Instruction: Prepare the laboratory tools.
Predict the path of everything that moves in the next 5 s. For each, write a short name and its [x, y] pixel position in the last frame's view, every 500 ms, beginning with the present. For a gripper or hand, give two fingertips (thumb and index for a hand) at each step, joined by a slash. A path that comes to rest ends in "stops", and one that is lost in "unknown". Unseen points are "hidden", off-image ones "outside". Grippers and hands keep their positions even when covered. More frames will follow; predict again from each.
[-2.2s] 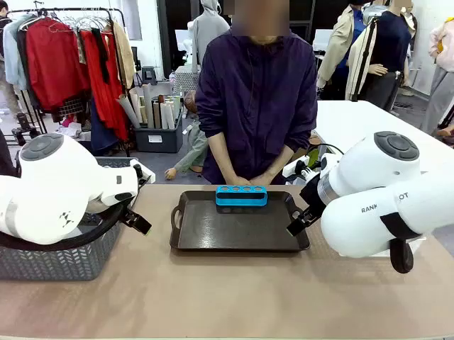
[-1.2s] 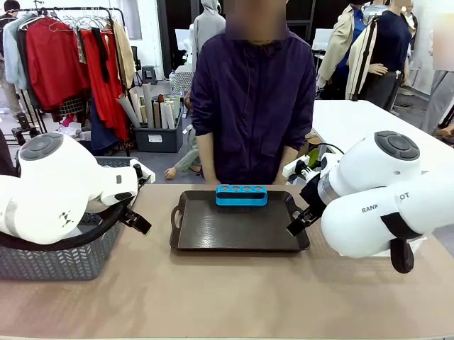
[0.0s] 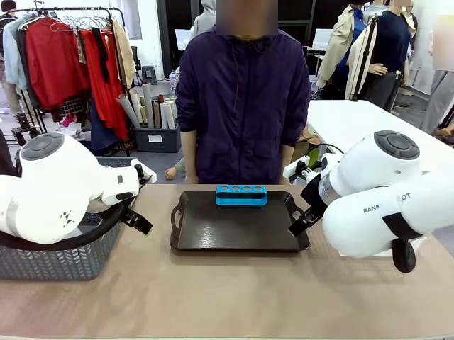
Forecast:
robot's left gripper: [149, 232]/[127, 217] [158, 222]/[137, 207] [150, 209]/[130, 195] [152, 212]/[132, 197] [154, 216]/[135, 204] [141, 193]/[130, 184] [127, 159]/[118, 147] [126, 143]/[115, 131] [126, 141]/[116, 128] [126, 122]/[117, 109] [128, 123]/[120, 110]
robot's right gripper: [310, 214]/[288, 231] [322, 214]/[300, 234] [321, 219]/[298, 238] [322, 218]/[298, 238] [302, 217]/[280, 236] [288, 182]/[267, 197] [319, 139]/[301, 151] [337, 123]/[319, 134] [336, 122]/[318, 133] [334, 102]/[319, 113] [336, 100]/[321, 111]

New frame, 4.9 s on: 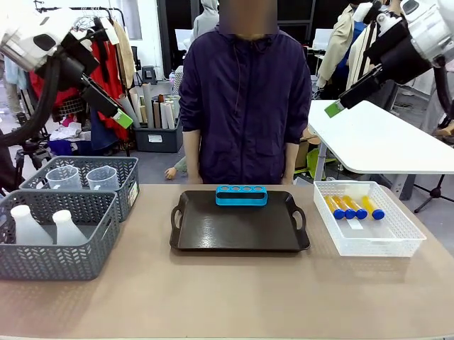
blue-capped tube of yellow liquid: [355, 208] [355, 208] [355, 208] [355, 208] [357, 181] [277, 104] [258, 52] [248, 11] [246, 2] [243, 37] [244, 110]
hand on the right: [282, 185]/[284, 195] [302, 174]/[306, 176] [351, 178]/[362, 179] [355, 211]/[370, 215] [354, 182]/[367, 180] [274, 92]/[284, 91] [260, 36]/[264, 29] [252, 5]/[252, 3] [251, 0]/[250, 0] [245, 27]/[243, 25] [244, 95]/[243, 96]
robot's left gripper: [129, 124]/[120, 110] [127, 123]/[119, 110] [127, 123]/[119, 110] [122, 127]/[113, 113] [89, 140]/[76, 127] [72, 165]/[53, 154] [72, 165]/[53, 154] [68, 177]/[46, 168] [70, 180]/[45, 173] [69, 186]/[43, 180] [68, 192]/[43, 187]

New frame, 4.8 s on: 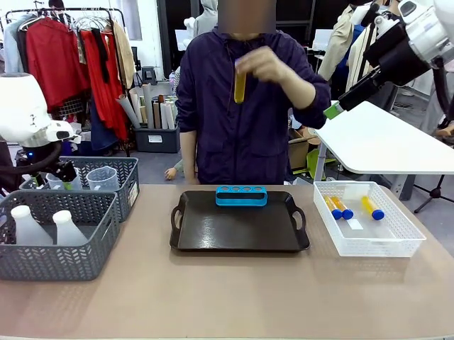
clear plastic measuring cup: [65, 184] [65, 184] [67, 184] [69, 178] [73, 144] [96, 103] [115, 89] [141, 95] [182, 113] [228, 145] [246, 172]
blue-capped tube of yellow liquid: [240, 81] [250, 154] [256, 177] [259, 187] stops
blue-capped tube of yellow liquid: [342, 208] [342, 208] [342, 208] [342, 208] [342, 208] [342, 208] [342, 208] [343, 206] [337, 184] [323, 131] [290, 83]
hand on the left: [197, 186]/[193, 195] [199, 186]/[194, 195] [201, 185]/[197, 194] [205, 183]/[200, 193] [209, 182]/[204, 192] [209, 182]/[205, 192] [205, 183]/[201, 193] [201, 182]/[197, 192] stops
hand on the right: [239, 67]/[237, 63] [250, 137]/[251, 145] [254, 161]/[258, 168] [260, 161]/[269, 165] [265, 157]/[275, 159] [292, 163]/[301, 164] [328, 191]/[339, 194] [342, 207]/[355, 209] [335, 182]/[349, 182] [316, 120]/[331, 117] [283, 66]/[292, 67]
robot's left gripper: [68, 189]/[43, 184] [67, 194]/[43, 190] [61, 195]/[51, 194] [58, 190]/[54, 190] [58, 160]/[54, 159] [75, 102]/[72, 101] [98, 92]/[96, 91] [101, 94]/[98, 93] [158, 111]/[157, 108] [204, 143]/[204, 141] [229, 174]/[229, 171]

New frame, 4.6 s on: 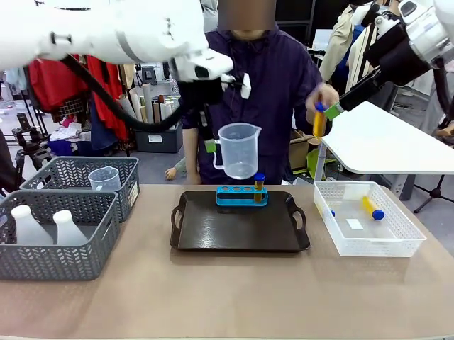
clear plastic measuring cup: [238, 151] [248, 177] [258, 204] [258, 205] [266, 210] [265, 213] [265, 216] stops
blue-capped tube of yellow liquid: [320, 120] [282, 74] [244, 28] [240, 6] [240, 3] [240, 18] [240, 32] [242, 74] [244, 135] [247, 178] [247, 182]
hand on the right: [312, 107]/[327, 104] [276, 56]/[284, 57] [239, 4]/[240, 11] [240, 0]/[243, 0] [241, 0]/[245, 0] [240, 6]/[244, 9] [238, 13]/[243, 18] [239, 54]/[244, 60] [240, 117]/[246, 123] [248, 165]/[255, 172] [278, 178]/[286, 184]
robot's left gripper: [212, 150]/[212, 147] [231, 180]/[231, 177] [235, 199]/[235, 196] [234, 200]/[234, 197] [243, 205]/[243, 202] [243, 212]/[243, 209] [241, 211]/[241, 204] [233, 197]/[233, 181] [203, 161]/[199, 143] [159, 135]/[149, 116] [106, 135]/[84, 116]

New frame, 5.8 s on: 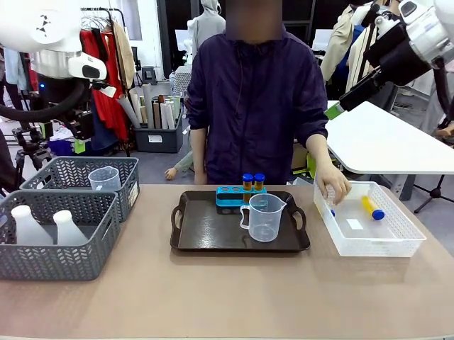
translucent white conical flask: [31, 232] [31, 232] [31, 232] [31, 232] [31, 232] [31, 232] [27, 232] [23, 210] [26, 176] [59, 140] [112, 137]
blue-capped tube of yellow liquid: [327, 208] [331, 204] [329, 178] [280, 113] [240, 54] [238, 21] [238, 2] [240, 2] [241, 19] [236, 76] [231, 143]
hand on the left: [206, 183]/[202, 193] [201, 182]/[196, 192] [198, 182]/[194, 192] [197, 184]/[193, 194] [197, 185]/[193, 195] [196, 186]/[192, 195] [195, 186]/[191, 195] [199, 185]/[194, 195] [202, 185]/[198, 195] [204, 183]/[200, 193] [206, 182]/[202, 192]
hand on the right: [326, 197]/[336, 203] [330, 202]/[342, 207] [324, 176]/[337, 175] [274, 105]/[285, 99] [234, 41]/[243, 31] [238, 4]/[240, 0] [239, 0]/[241, 0] [241, 0]/[243, 0] [241, 11]/[242, 6] [235, 61]/[234, 56] [230, 128]/[229, 134]
robot's left gripper: [78, 151]/[51, 137] [78, 152]/[49, 140] [49, 181]/[11, 173] [38, 201]/outside [36, 209]/outside [37, 215]/[1, 215] [27, 219]/[10, 219] [27, 215]/[11, 215] [20, 163]/[2, 161] [58, 114]/[42, 112] [113, 123]/[101, 121]

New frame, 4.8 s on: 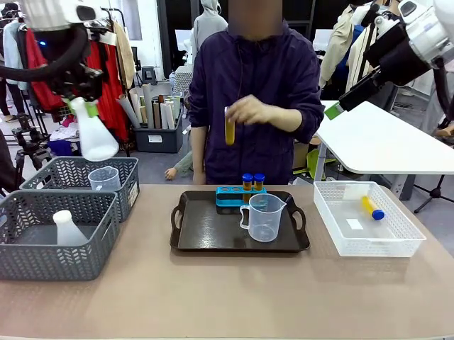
translucent white conical flask: [94, 131] [140, 147] [163, 154] [163, 154] [163, 154] [179, 165] [195, 178] [211, 194] [212, 196] [209, 201] [207, 210]
blue-capped tube of yellow liquid: [230, 125] [233, 169] [236, 184] stops
blue-capped tube of yellow liquid: [372, 208] [372, 208] [372, 208] [372, 208] [372, 208] [343, 179] [306, 140] [249, 64] [238, 20] [238, 6] [239, 6]
hand on the left: [205, 182]/[201, 192] [208, 181]/[204, 191] [210, 181]/[206, 190] [209, 181]/[205, 190] [207, 181]/[203, 191] [202, 182]/[198, 192] [198, 182]/[194, 192] stops
hand on the right: [228, 110]/[227, 116] [232, 154]/[231, 161] [235, 167]/[236, 175] [283, 182]/[289, 190] [360, 201]/[378, 208] [334, 172]/[352, 173] [300, 132]/[316, 127] [244, 52]/[255, 45] [238, 10]/[241, 1] [239, 0]/[241, 0] [240, 0]/[243, 0]
robot's left gripper: [95, 116]/[81, 113] [138, 130]/[126, 128] [162, 138]/[151, 136] [162, 138]/[151, 136] [162, 138]/[152, 136] [183, 139]/[174, 135] [195, 164]/[189, 157] [212, 183]/[207, 175] [213, 184]/[208, 177] [209, 190]/[204, 183] [210, 202]/[205, 195]

